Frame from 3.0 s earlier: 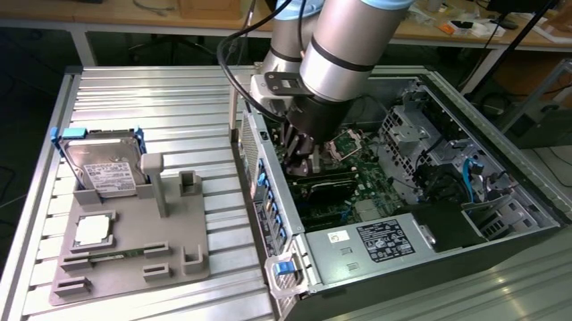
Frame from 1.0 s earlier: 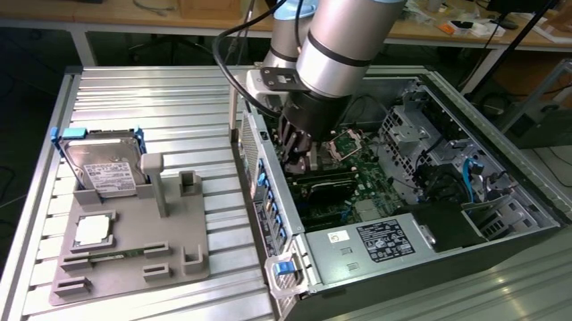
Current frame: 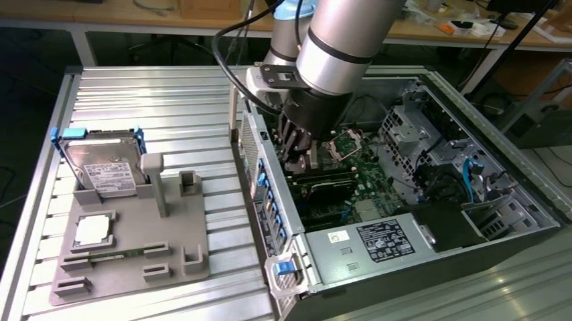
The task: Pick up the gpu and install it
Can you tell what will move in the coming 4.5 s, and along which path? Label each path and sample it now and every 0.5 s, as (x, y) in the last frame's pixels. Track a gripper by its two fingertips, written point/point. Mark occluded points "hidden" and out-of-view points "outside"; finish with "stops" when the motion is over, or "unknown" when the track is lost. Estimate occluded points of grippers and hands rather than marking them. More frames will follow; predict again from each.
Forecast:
gripper: (280, 172)/(280, 172) (280, 172)/(280, 172) (279, 172)/(279, 173) (279, 173)/(279, 174) (278, 175)/(279, 175) (279, 173)/(279, 173) (281, 171)/(281, 171) (285, 170)/(285, 171) (294, 169)/(294, 170) (303, 168)/(303, 169)

